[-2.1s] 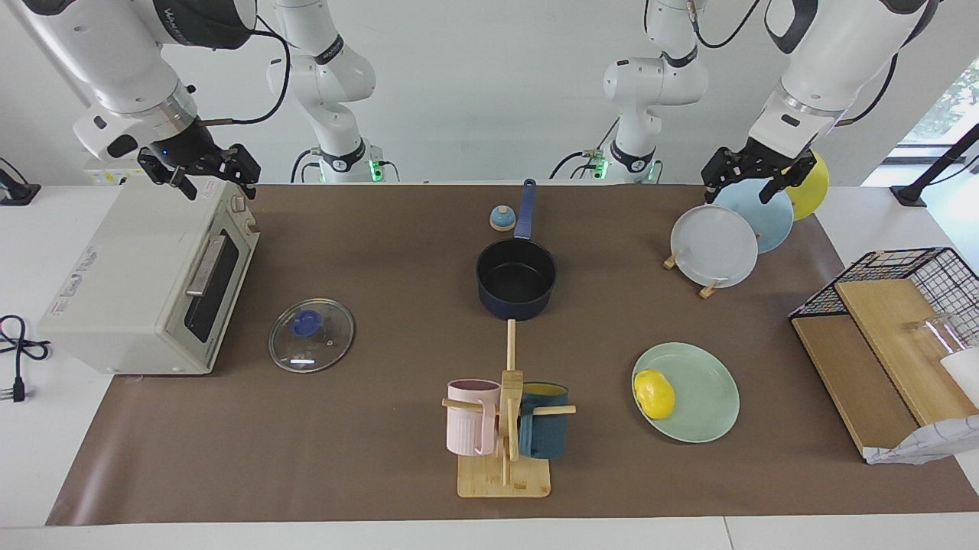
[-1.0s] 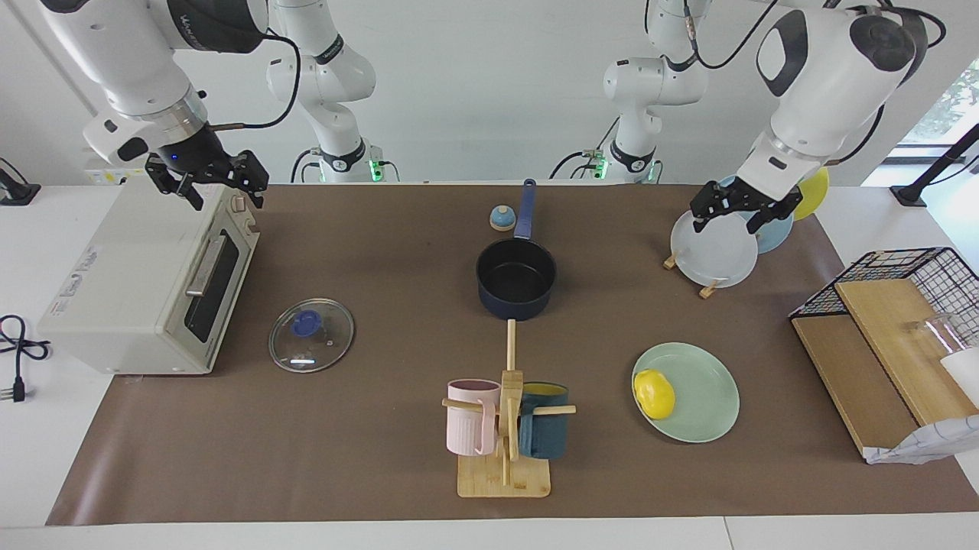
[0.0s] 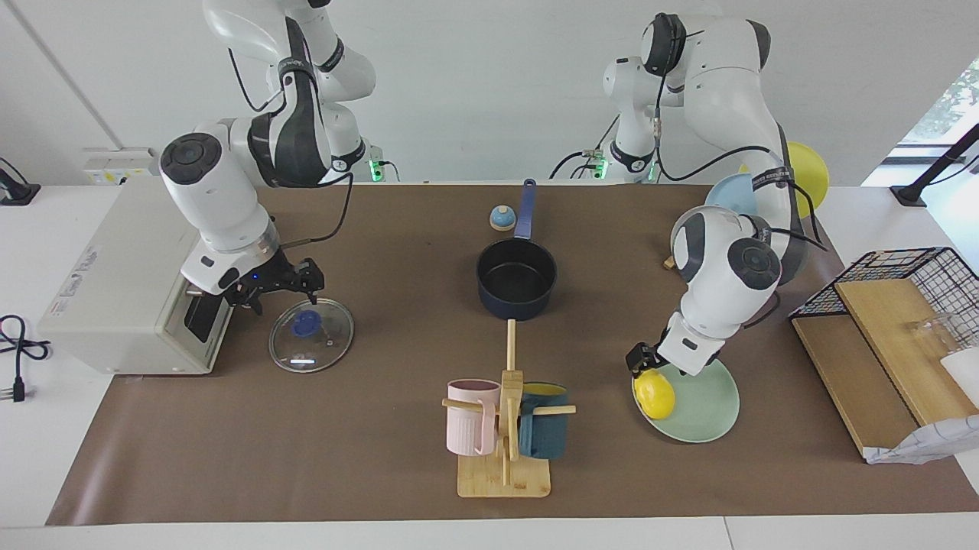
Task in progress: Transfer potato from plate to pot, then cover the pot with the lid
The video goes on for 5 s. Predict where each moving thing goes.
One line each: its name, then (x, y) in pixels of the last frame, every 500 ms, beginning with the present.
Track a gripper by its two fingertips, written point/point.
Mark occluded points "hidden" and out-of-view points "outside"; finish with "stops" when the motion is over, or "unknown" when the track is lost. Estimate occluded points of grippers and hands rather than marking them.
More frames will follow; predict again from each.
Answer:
yellow potato: (655, 394) (656, 395) (656, 396) (657, 397) (660, 396) (663, 392) (680, 319) (583, 247) (526, 255) (521, 267) (520, 276)
glass lid with blue knob: (311, 335) (311, 335) (311, 335) (311, 335) (311, 335) (311, 335) (311, 335) (309, 335) (309, 332) (320, 321) (343, 301)
robot's left gripper: (639, 374)/(682, 370) (641, 386)/(683, 380) (641, 395)/(682, 388) (641, 401)/(682, 394) (649, 402)/(676, 397) (652, 398)/(679, 393) (672, 330)/(702, 324) (568, 244)/(596, 237) (511, 261)/(536, 256) (508, 272)/(532, 268) (505, 282)/(529, 278)
robot's right gripper: (262, 310)/(312, 301) (278, 329)/(323, 314) (289, 332)/(332, 316) (292, 334)/(334, 318) (290, 335)/(333, 318) (288, 335)/(330, 318) (286, 334)/(325, 319) (292, 333)/(321, 322) (292, 330)/(321, 319) (296, 319)/(326, 308) (325, 295)/(358, 286)

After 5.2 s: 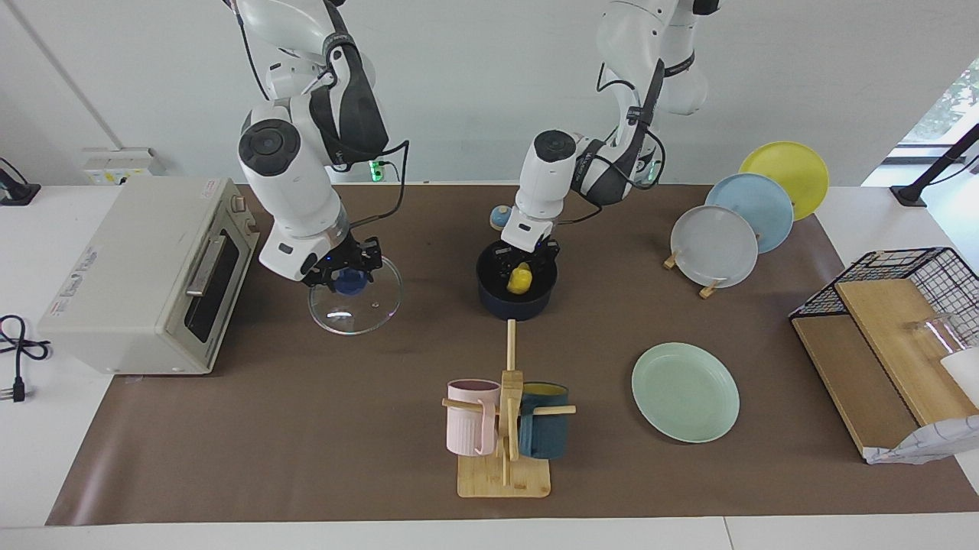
glass lid with blue knob: (353, 293) (380, 287) (404, 283) (461, 271) (506, 266) (519, 270) stops
robot's left gripper: (506, 283)/(529, 278) (500, 282)/(537, 276) (535, 262)/(577, 258) (625, 205)/(674, 204) (690, 185)/(741, 188) (693, 183)/(744, 184) (692, 192)/(744, 193) (698, 195)/(751, 196) stops
robot's right gripper: (337, 288)/(370, 279) (364, 280)/(397, 273) (379, 278)/(412, 273) (447, 261)/(479, 258) (501, 257)/(531, 255) stops

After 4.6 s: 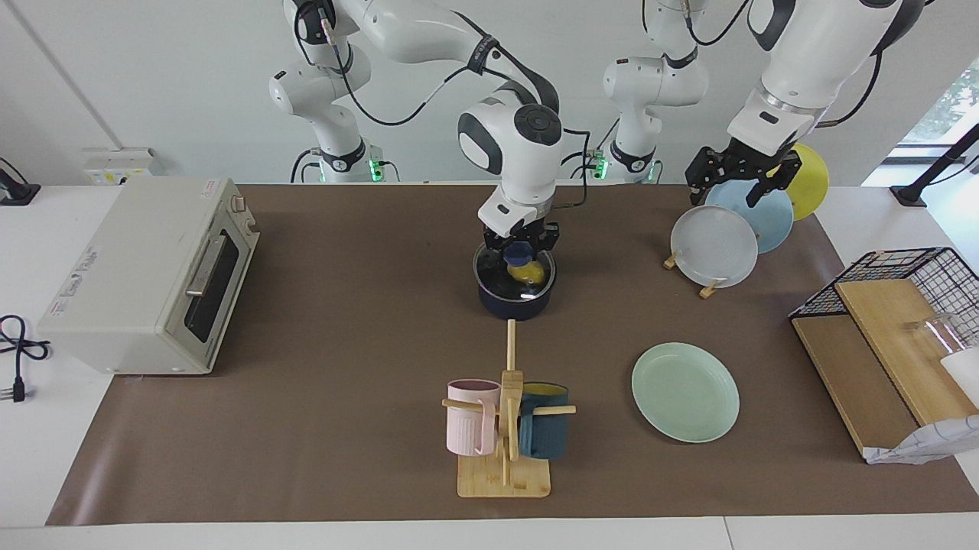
robot's right gripper: (502, 259)/(531, 259) (504, 259)/(533, 260) (502, 261)/(535, 263) (486, 264)/(529, 267) (378, 251)/(429, 251) (298, 217)/(351, 218) (263, 220)/(317, 220) (240, 205)/(294, 207) (234, 202)/(288, 205) stops

